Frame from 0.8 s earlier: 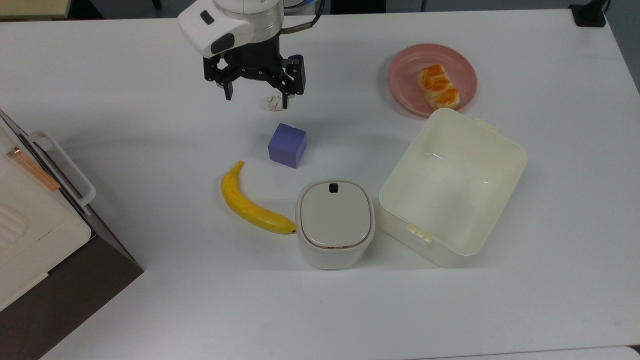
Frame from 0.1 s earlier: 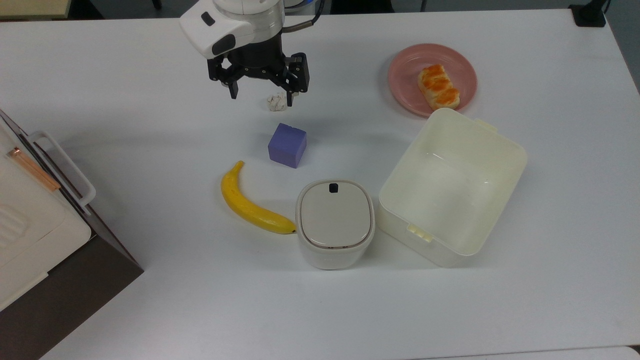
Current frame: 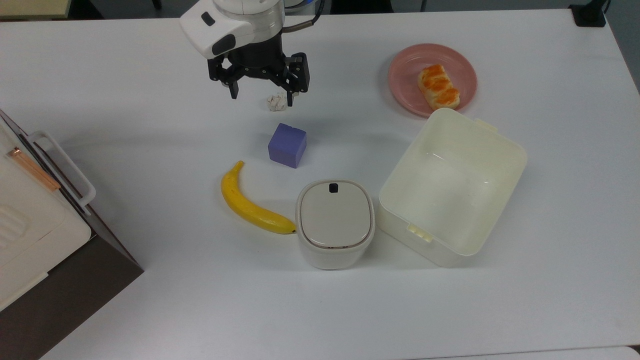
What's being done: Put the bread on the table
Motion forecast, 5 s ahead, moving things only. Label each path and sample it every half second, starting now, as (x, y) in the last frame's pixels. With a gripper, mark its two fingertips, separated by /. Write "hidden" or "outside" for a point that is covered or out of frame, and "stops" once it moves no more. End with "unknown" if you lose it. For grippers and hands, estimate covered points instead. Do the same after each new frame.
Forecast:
golden bread roll: (439, 87) (439, 87) (439, 87) (439, 87) (439, 87) (439, 87) (439, 87) (440, 87) (441, 87) (403, 95) (360, 114)
black two-finger gripper: (234, 98)/(290, 106) (232, 99)/(288, 107) (235, 102)/(291, 110) (239, 103)/(294, 109) (289, 100)/(342, 99) (361, 88)/(406, 78) (413, 87)/(455, 75) (426, 92)/(459, 79) (431, 97)/(454, 83) (392, 105)/(416, 92) (346, 119)/(378, 109)

